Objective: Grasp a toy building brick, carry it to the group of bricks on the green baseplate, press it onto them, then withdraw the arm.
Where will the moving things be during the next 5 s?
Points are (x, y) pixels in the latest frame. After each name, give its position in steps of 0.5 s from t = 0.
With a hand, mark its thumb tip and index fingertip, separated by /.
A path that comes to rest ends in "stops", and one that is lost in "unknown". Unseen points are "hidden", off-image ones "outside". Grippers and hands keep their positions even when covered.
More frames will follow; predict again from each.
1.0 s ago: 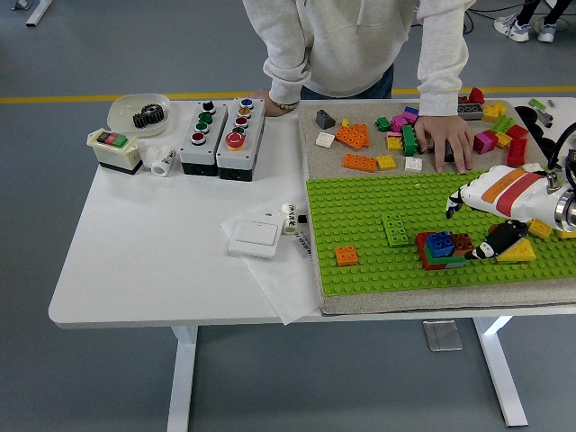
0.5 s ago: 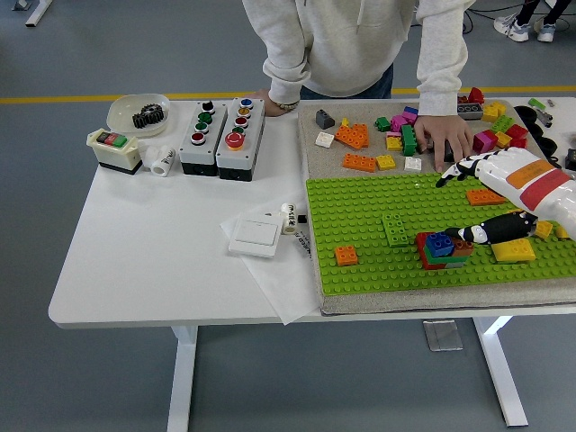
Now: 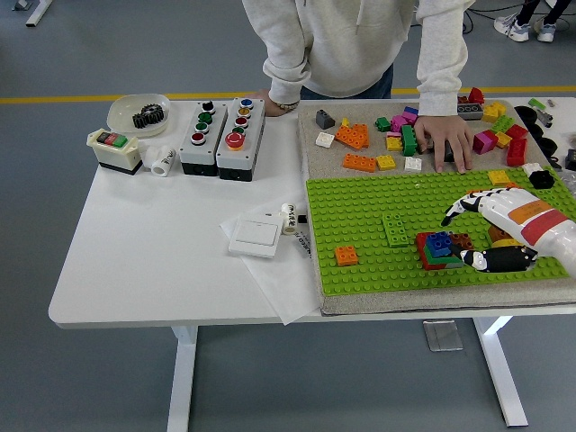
white and black robot hand: (451, 247)/(443, 224) (440, 263)/(433, 240) (439, 269)/(431, 248) (441, 272)/(435, 251) (445, 273)/(440, 253) (447, 276)/(443, 256) (449, 278)/(444, 258) (450, 280)/(445, 260) stops
human hand on the left: (248, 97)/(256, 110) (248, 97)/(256, 110) (248, 97)/(256, 110) (248, 97)/(256, 110) (248, 97)/(256, 110) (248, 97)/(256, 110) (248, 97)/(256, 110) (248, 97)/(256, 110) (248, 97)/(256, 110) (249, 91)/(255, 102) (255, 60)/(249, 65)
human hand on the right: (423, 150)/(439, 171) (423, 150)/(440, 171) (423, 150)/(440, 171) (423, 150)/(440, 171) (423, 150)/(440, 171) (423, 150)/(440, 171) (423, 150)/(440, 171) (423, 150)/(440, 171) (423, 150)/(440, 171) (423, 148)/(441, 170) (426, 135)/(450, 165)

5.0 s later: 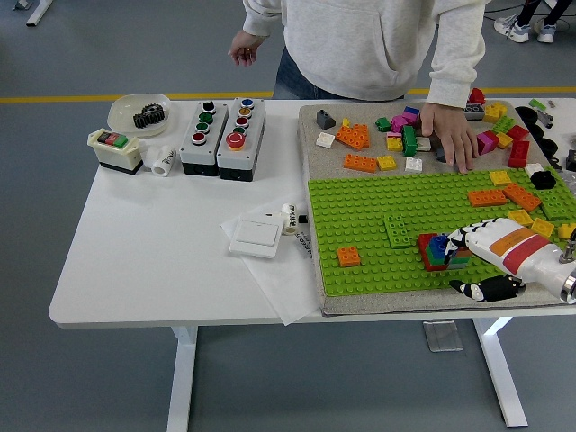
white and black robot hand: (451, 283)/(445, 263) (453, 277)/(448, 256) (462, 251)/(459, 230) (473, 211)/(478, 186) (494, 154)/(498, 141) (522, 107)/(511, 122) (534, 102)/(518, 113) (538, 112)/(522, 123) (547, 113)/(531, 125) (555, 113)/(541, 125) (560, 112)/(546, 123)
human hand on the right: (426, 135)/(450, 165) (435, 109)/(449, 125) outside outside outside outside outside outside outside outside outside

